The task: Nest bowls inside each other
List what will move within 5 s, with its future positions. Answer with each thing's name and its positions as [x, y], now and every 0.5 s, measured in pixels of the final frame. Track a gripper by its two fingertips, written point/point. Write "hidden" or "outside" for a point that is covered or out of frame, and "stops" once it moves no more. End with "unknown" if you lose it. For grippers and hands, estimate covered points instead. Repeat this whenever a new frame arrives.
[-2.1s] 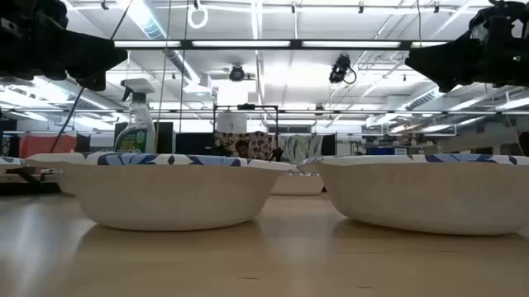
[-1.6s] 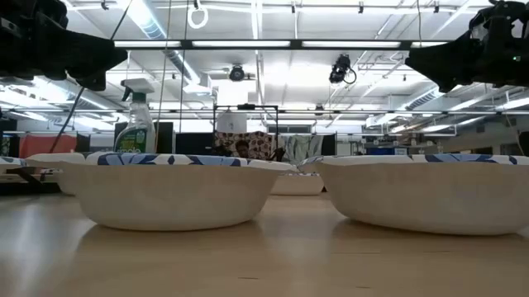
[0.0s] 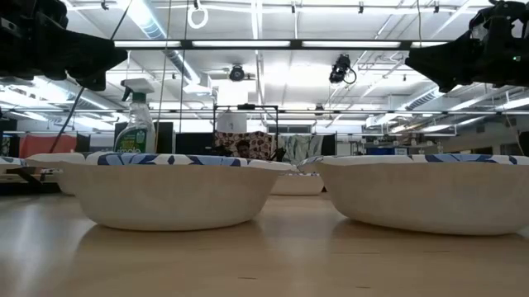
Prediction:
robot's left gripper: [125, 56]/[113, 47] [125, 56]/[113, 47] [125, 56]/[113, 47] [125, 47]/[113, 31] [132, 47]/[125, 31] [132, 46]/[126, 29] [133, 48]/[128, 37] [141, 67]/[141, 58] [145, 63]/[145, 54] [158, 79]/[159, 73] [156, 65]/[155, 58]
robot's right gripper: [409, 55]/[405, 62] [409, 55]/[405, 62] [409, 55]/[405, 62] [409, 55]/[405, 62] [409, 55]/[405, 62] [411, 45]/[407, 52] [418, 23]/[413, 36] [385, 62]/[386, 72] [361, 61]/[363, 71] [341, 64]/[342, 74] [320, 62]/[322, 70]

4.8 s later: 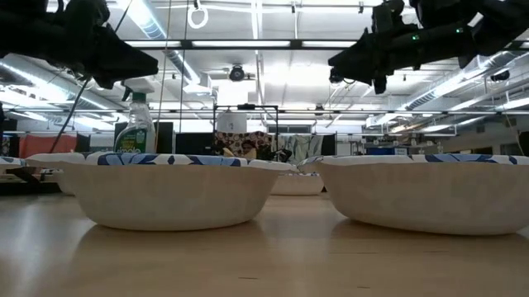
robot's left gripper: [157, 69]/[157, 62] [160, 60]/[159, 52] [172, 28]/[171, 19] [162, 22]/[157, 9] [150, 63]/[141, 54] [162, 71]/[158, 64] [160, 69]/[155, 62] [158, 70]/[153, 62] [151, 67]/[143, 59] stops
robot's right gripper: [327, 63]/[329, 71] [315, 61]/[317, 68] [312, 46]/[313, 55] [313, 36]/[313, 47] [355, 94]/[352, 104] [347, 142]/[342, 151] [298, 157]/[296, 146] [304, 178]/[305, 165] [307, 182]/[307, 172] [306, 184]/[306, 178] [305, 180]/[305, 177]

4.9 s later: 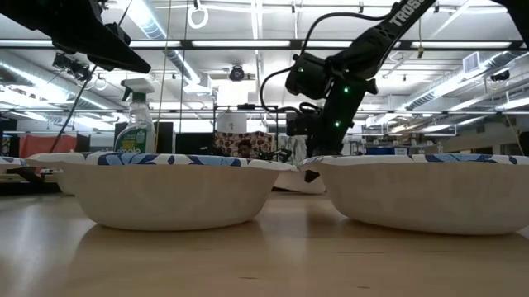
blue-patterned paper bowl: [293, 178] [282, 165] [267, 146] [220, 128] hidden hidden hidden hidden hidden hidden hidden
blue-patterned paper bowl: [91, 181] [91, 181] [91, 181] [91, 181] [91, 181] [91, 181] [91, 181] [91, 181] [98, 174] [109, 164] [120, 153]
robot's left gripper: [149, 68]/[140, 62] [150, 68]/[141, 61] [152, 68]/[145, 62] [151, 43]/[145, 33] [148, 45]/[142, 33] [134, 121]/[135, 118] [124, 153]/[127, 159] [107, 175]/[107, 187] [101, 185]/[100, 194] [104, 177]/[103, 182] [129, 141]/[128, 143]
robot's right gripper: [306, 181]/[306, 178] [306, 172]/[305, 169] [281, 141]/[281, 137] [231, 113]/[230, 110] [244, 133]/[238, 118] [264, 99]/[264, 88] [307, 114]/[309, 109] [304, 123]/[307, 120] [303, 122]/[307, 119] [301, 119]/[305, 116] [300, 117]/[304, 115]

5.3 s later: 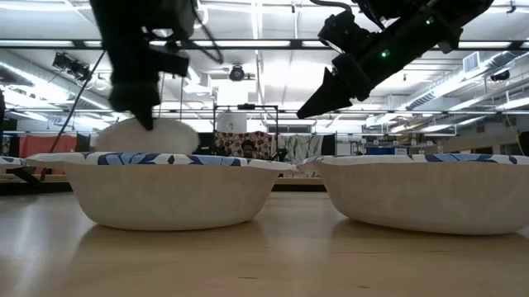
blue-patterned paper bowl: [147, 141] [204, 130] hidden hidden hidden hidden hidden hidden hidden hidden hidden
blue-patterned paper bowl: [0, 172] [0, 172] [0, 172] [0, 172] [0, 172] [0, 172] [0, 172] [0, 167] [0, 154] [21, 128] [111, 83]
robot's left gripper: [154, 126]/[154, 128] [217, 113]/[218, 114] [213, 158]/[209, 167] [171, 111]/[151, 104] [78, 150]/[40, 148] [38, 152]/outside [11, 178]/outside outside outside [36, 112]/[30, 111] [151, 67]/[149, 66]
robot's right gripper: [298, 115]/[302, 113] [317, 96]/[323, 93] [327, 94]/[331, 93] [359, 129]/[350, 136] [392, 181]/[374, 180] [401, 196]/[384, 194] [395, 195]/[383, 193] [391, 188]/[381, 186] [363, 140]/[357, 142] [359, 149]/[352, 150] [368, 146]/[362, 147]

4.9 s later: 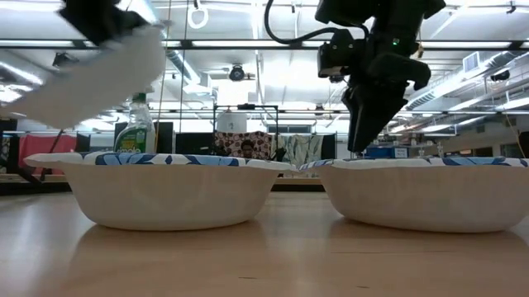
blue-patterned paper bowl: [87, 78] [208, 107] hidden hidden hidden hidden hidden hidden hidden hidden hidden
blue-patterned paper bowl: [427, 194] [427, 194] [427, 194] [427, 194] [427, 194] [426, 193] [402, 182] [371, 168] [325, 161] [275, 155] [225, 149]
robot's left gripper: [127, 67]/[124, 66] [199, 89]/[199, 89] [199, 143]/[199, 143] [211, 135]/[211, 134] [201, 87]/[200, 85] [171, 82]/[166, 77] [148, 78]/[138, 76] [137, 69]/[126, 64] [134, 66]/[122, 61] [137, 58]/[124, 53] [132, 59]/[118, 50]
robot's right gripper: [358, 149]/[352, 150] [366, 107]/[362, 110] [357, 115]/[353, 118] [357, 132]/[351, 135] [376, 159]/[362, 165] [393, 197]/[381, 195] [369, 147]/[367, 149] [328, 133]/[328, 134] [300, 87]/[300, 88] [239, 78]/[239, 79] [232, 128]/[234, 133]

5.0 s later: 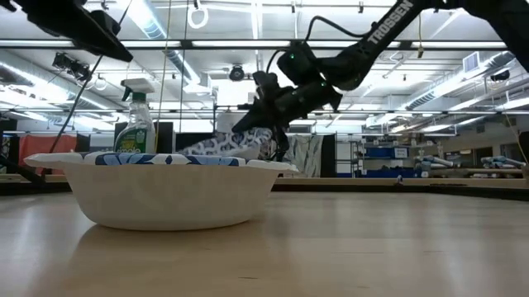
blue-patterned paper bowl: [225, 149] [224, 151] [224, 153] [218, 154] [212, 160] [220, 163] hidden hidden hidden hidden hidden
robot's left gripper: [132, 59]/[118, 50] [143, 80]/[133, 80] [147, 79]/[139, 79] [163, 89]/[156, 90] [167, 90]/[160, 92] [158, 89]/[148, 90] [158, 93]/[149, 94] [150, 135]/[143, 142] [150, 144]/[143, 151] [152, 111]/[141, 111] [35, 163]/outside
robot's right gripper: [232, 128]/[234, 133] [235, 138]/[243, 150] [234, 139]/[242, 152] [229, 132]/[238, 148] [242, 147]/[253, 163] [256, 133]/[266, 147] [255, 144]/[265, 151] [247, 154]/[257, 158] [249, 170]/[258, 173] [255, 132]/[260, 135] [304, 174]/[299, 172]

